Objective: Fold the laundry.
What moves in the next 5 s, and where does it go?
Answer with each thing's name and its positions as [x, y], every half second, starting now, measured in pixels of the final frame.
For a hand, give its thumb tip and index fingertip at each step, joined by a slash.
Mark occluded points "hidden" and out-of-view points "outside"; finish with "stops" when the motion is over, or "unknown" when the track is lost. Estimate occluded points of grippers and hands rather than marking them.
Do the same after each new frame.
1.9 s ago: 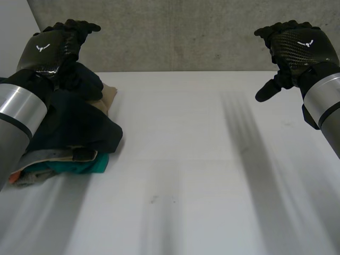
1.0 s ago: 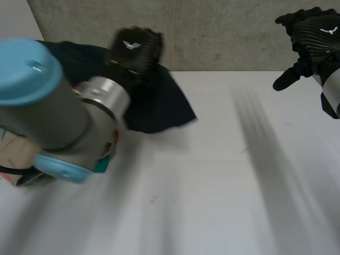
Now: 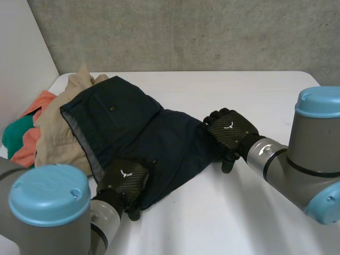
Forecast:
dark navy shorts: [141, 143] [146, 127] [181, 145] [188, 149] [188, 149] [203, 144] [222, 139] [231, 127] [224, 105] [217, 82] [211, 84]
left robot hand: [134, 217]/[149, 178] [127, 101]/[134, 77] [207, 130]/[229, 73] [139, 168]/[163, 121] [118, 159]/[137, 111] [122, 153]/[142, 102] [127, 150]/[149, 99] [127, 131]/[149, 84] [120, 87]/[139, 52] [113, 42]/[128, 19] [114, 35]/[128, 13]
right robot hand: [226, 171]/[206, 122] [245, 135]/[226, 87] [274, 119]/[260, 69] [256, 172]/[227, 128] [273, 126]/[260, 102] [289, 105]/[280, 86] [300, 96]/[291, 79] [308, 84]/[298, 66] [311, 67]/[299, 46] [314, 50]/[300, 26] [307, 60]/[289, 31]

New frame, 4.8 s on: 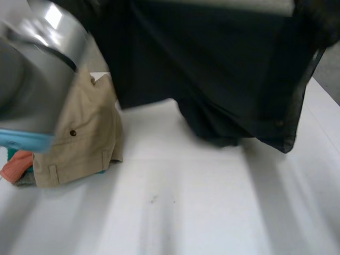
dark navy shorts: [212, 69] [209, 106] [205, 142] [204, 147] [203, 145] [209, 155] [212, 156] [210, 140] [234, 145] [220, 148] [207, 152]
left robot hand: [109, 16]/[122, 0] [121, 64]/[137, 32] [133, 112]/[151, 64] [139, 152]/[156, 114] [143, 191]/[158, 169] [144, 173]/[157, 151] [145, 149]/[159, 122] [148, 118]/[163, 75] [152, 140]/[168, 89] [166, 148]/[180, 102] [179, 157]/[191, 114]
right robot hand: [316, 40]/[300, 13] [293, 90]/[273, 57] [269, 140]/[246, 100] [272, 164]/[249, 130] [280, 182]/[260, 157] [291, 172]/[270, 148] [291, 156]/[269, 132] [275, 133]/[253, 104] [308, 149]/[295, 130] [275, 155]/[259, 127] [241, 161]/[222, 123]

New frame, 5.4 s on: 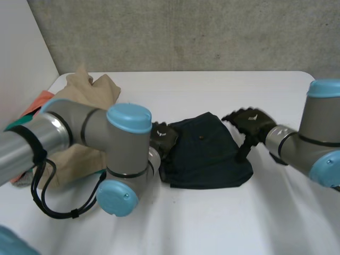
dark navy shorts: [205, 152] [216, 146] [235, 135] [285, 113] [313, 113] [318, 114] stops
khaki shorts: [78, 129] [78, 129] [78, 129] [78, 129] [78, 129] [78, 129] [78, 129] [110, 117] [184, 120] [225, 151] [223, 151]
left robot hand: [166, 162]/[177, 139] [188, 140]/[219, 98] [201, 153]/[241, 98] [205, 147]/[246, 87] [207, 144]/[248, 83] [209, 133]/[248, 67] [177, 119]/[209, 55] [110, 95]/[126, 57] [174, 92]/[193, 54] [190, 133]/[216, 84] [185, 158]/[205, 134]
right robot hand: [239, 160]/[222, 119] [257, 138]/[245, 103] [272, 127]/[260, 106] [325, 110]/[316, 94] outside outside outside [276, 137]/[249, 94] [283, 134]/[265, 85] [276, 155]/[261, 111] [251, 202]/[242, 171]

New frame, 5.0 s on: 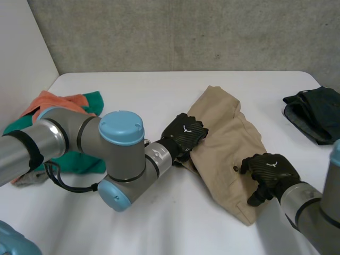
khaki shorts: [223, 151] [221, 150] [219, 149] [202, 121] [178, 98] [185, 140] [183, 150] stops
left robot hand: [185, 158]/[205, 134] [182, 146]/[201, 120] [180, 133]/[197, 106] [171, 87]/[189, 53] [146, 0]/[162, 0] [137, 59]/[149, 14] [153, 164]/[174, 109] [168, 220]/[192, 175] [163, 205]/[182, 169] [143, 186]/[158, 159] [124, 194]/[141, 163]
right robot hand: [251, 202]/[242, 171] [239, 213]/[229, 170] [227, 223]/[216, 168] [247, 121]/[239, 101] [303, 3]/[293, 0] [256, 82]/[246, 44] [254, 152]/[234, 113] [259, 187]/[235, 158] [260, 184]/[239, 159] [262, 181]/[243, 159] [265, 181]/[245, 158]

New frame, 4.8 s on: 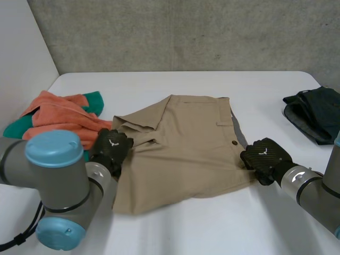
khaki shorts: [182, 152] [182, 153] [184, 150] [186, 148] [186, 142] [197, 143] [210, 141] [195, 84] [198, 127] [203, 168] [205, 174]
left robot hand: [119, 173]/[131, 148] [132, 227]/[157, 187] [131, 202]/[151, 166] [129, 177]/[144, 145] [127, 141]/[137, 117] [123, 169]/[138, 139] [131, 114]/[140, 93] [124, 77]/[133, 53] [113, 172]/[130, 143] [133, 180]/[159, 136] [149, 160]/[169, 129]
right robot hand: [262, 181]/[243, 158] [268, 180]/[249, 157] [268, 184]/[248, 156] [269, 189]/[248, 154] [259, 193]/[240, 158] [291, 135]/[273, 113] [287, 116]/[269, 97] [269, 77]/[256, 54] [278, 143]/[258, 120] [290, 184]/[267, 162] [290, 188]/[267, 165]

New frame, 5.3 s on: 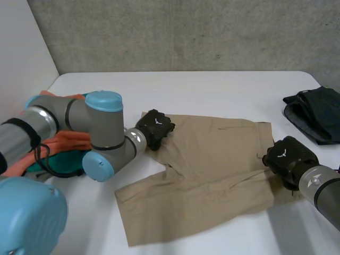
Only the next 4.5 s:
khaki shorts: [205, 174] [205, 175] [205, 175] [205, 166] [207, 151] [212, 140] [221, 146] [202, 153] stops
left robot hand: [156, 148]/[171, 130] [152, 185]/[170, 159] [147, 223]/[168, 188] [146, 210]/[166, 170] [146, 164]/[163, 121] [146, 127]/[161, 80] [146, 125]/[161, 70] [150, 124]/[163, 68] [186, 145]/[202, 97] [181, 141]/[201, 90]
right robot hand: [289, 186]/[266, 162] [290, 184]/[266, 159] [290, 183]/[267, 157] [285, 175]/[263, 145] [277, 162]/[256, 127] [279, 149]/[260, 114] [283, 145]/[268, 123] [176, 162]/[163, 134] [238, 144]/[222, 100] [254, 149]/[232, 107]

